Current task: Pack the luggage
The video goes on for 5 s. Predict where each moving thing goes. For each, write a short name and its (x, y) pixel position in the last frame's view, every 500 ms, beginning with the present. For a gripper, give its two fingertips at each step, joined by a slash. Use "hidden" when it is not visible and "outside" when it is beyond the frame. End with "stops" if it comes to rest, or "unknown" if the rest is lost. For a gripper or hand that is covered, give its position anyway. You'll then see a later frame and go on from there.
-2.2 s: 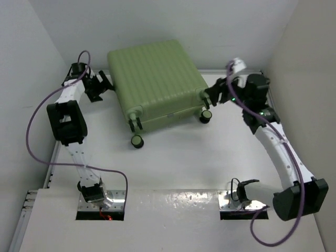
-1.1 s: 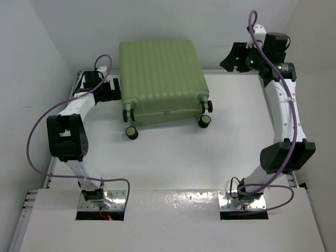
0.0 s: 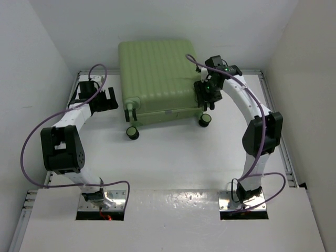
robot's left gripper: (102, 108)/(118, 105) (104, 111)/(119, 108) (108, 110)/(124, 107) (101, 105)/(117, 102) (86, 101)/(103, 96) (95, 111)/(111, 107) (92, 115)/(108, 111) (97, 116)/(114, 112) (97, 116)/(114, 113) stops
robot's right gripper: (199, 106)/(208, 103) (194, 105)/(203, 98) (199, 96)/(207, 90) (199, 97)/(207, 93) (202, 105)/(218, 98) (181, 132)/(185, 129) (177, 123)/(181, 120) (171, 122)/(177, 119) (169, 119)/(176, 116) (175, 114)/(183, 111) (177, 113)/(177, 113)

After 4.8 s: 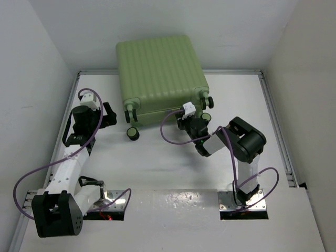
robot's left gripper: (99, 118)/(116, 114) (99, 118)/(117, 115) (102, 110)/(120, 109) (123, 110)/(140, 112) (127, 110)/(141, 111) (127, 110)/(135, 109) (126, 110)/(135, 109) (127, 110)/(135, 109) (125, 109)/(134, 108) (116, 103)/(125, 105) (108, 96)/(124, 102)
robot's right gripper: (177, 114)/(180, 113) (176, 113)/(176, 113) (184, 115)/(184, 115) (186, 114)/(186, 114) (186, 114)/(186, 114) (189, 112)/(189, 112) (204, 111)/(204, 111) (212, 105)/(212, 105) (210, 92)/(210, 92) (202, 74)/(202, 74) (198, 69)/(198, 69)

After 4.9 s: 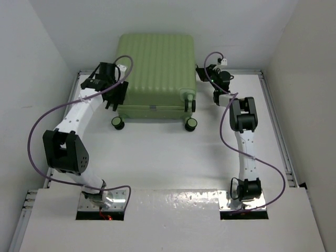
green hard-shell suitcase: (155, 78) (165, 79) (164, 79) (153, 79) (152, 79) (151, 79) (151, 79) (150, 79) (149, 78) (146, 80) (141, 86)
robot's left gripper: (110, 99)/(122, 102) (130, 97)/(148, 106) (118, 94)/(137, 98) (105, 59)/(126, 60) (153, 90)/(170, 92) (175, 101)/(192, 101) (190, 107)/(208, 106) (187, 106)/(206, 105) (188, 105)/(199, 105) (173, 111)/(183, 114) (144, 124)/(151, 133)
robot's right gripper: (198, 68)/(198, 68) (202, 67)/(202, 67) (199, 68)/(199, 68) (192, 71)/(192, 71) (190, 71)/(190, 71) (190, 71)/(190, 71) (190, 71)/(190, 71) (188, 73)/(188, 73) (188, 74)/(188, 74) (187, 79)/(187, 79) (186, 98)/(186, 98)

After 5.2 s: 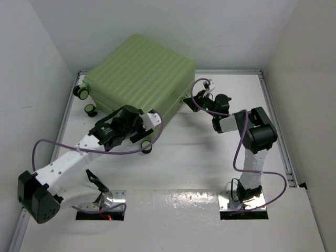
green hard-shell suitcase: (138, 86) (136, 85) (135, 85) (135, 84) (134, 84) (134, 83) (134, 83) (134, 83) (131, 83) stops
robot's left gripper: (137, 124)/(142, 134) (128, 122)/(133, 133) (128, 122)/(133, 133) (127, 121)/(132, 132) (127, 120)/(131, 131) (126, 120)/(131, 130) (125, 119)/(130, 130) (125, 119)/(130, 130) (109, 132)/(115, 139) (107, 132)/(116, 139) (110, 117)/(124, 125)
robot's right gripper: (185, 99)/(185, 99) (182, 96)/(182, 96) (180, 98)/(180, 98) (178, 97)/(178, 97) (175, 99)/(175, 98) (173, 98)/(174, 97) (177, 97)/(177, 97) (184, 92)/(184, 92) (184, 88)/(184, 88) stops

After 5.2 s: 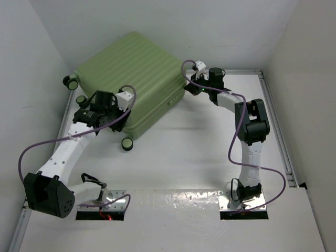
green hard-shell suitcase: (130, 83) (129, 83) (125, 83) (124, 83) (124, 83) (124, 83) (119, 83) (112, 82) (109, 82) (108, 84) (106, 88)
robot's left gripper: (115, 119)/(124, 124) (113, 118)/(121, 124) (100, 119)/(109, 125) (99, 121)/(108, 127) (99, 122)/(108, 127) (96, 124)/(105, 129) (83, 122)/(92, 128) (67, 114)/(76, 121) (57, 109)/(66, 116) (60, 116)/(65, 123) (60, 121)/(64, 129)
robot's right gripper: (186, 87)/(186, 87) (185, 87)/(185, 87) (180, 91)/(180, 91) (185, 85)/(185, 85) (180, 78)/(180, 78) (176, 76)/(176, 76) (169, 76)/(169, 76) (159, 74)/(159, 74) (154, 74)/(154, 74) (154, 75)/(154, 75) (151, 75)/(151, 75)

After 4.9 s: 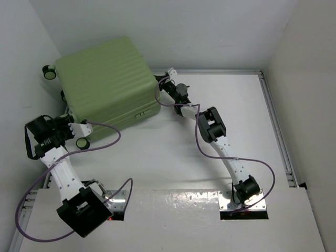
green hard-shell suitcase: (106, 88) (105, 86) (106, 84) (106, 83) (106, 83) (114, 85) (144, 96) (153, 99) stops
robot's left gripper: (60, 121)/(64, 130) (58, 107)/(68, 123) (61, 106)/(76, 120) (65, 107)/(80, 120) (69, 106)/(83, 121) (64, 105)/(81, 117) (71, 71)/(95, 80) (127, 77)/(140, 88) (145, 85)/(156, 95) stops
robot's right gripper: (151, 75)/(151, 75) (151, 77)/(157, 73) (178, 57)/(181, 58) (158, 76)/(160, 81) (153, 83)/(153, 83) (161, 95)/(161, 97) (186, 128)/(187, 129) (211, 125)/(212, 124) (203, 121)/(206, 118) (195, 115)/(197, 111) (195, 121)/(196, 117)

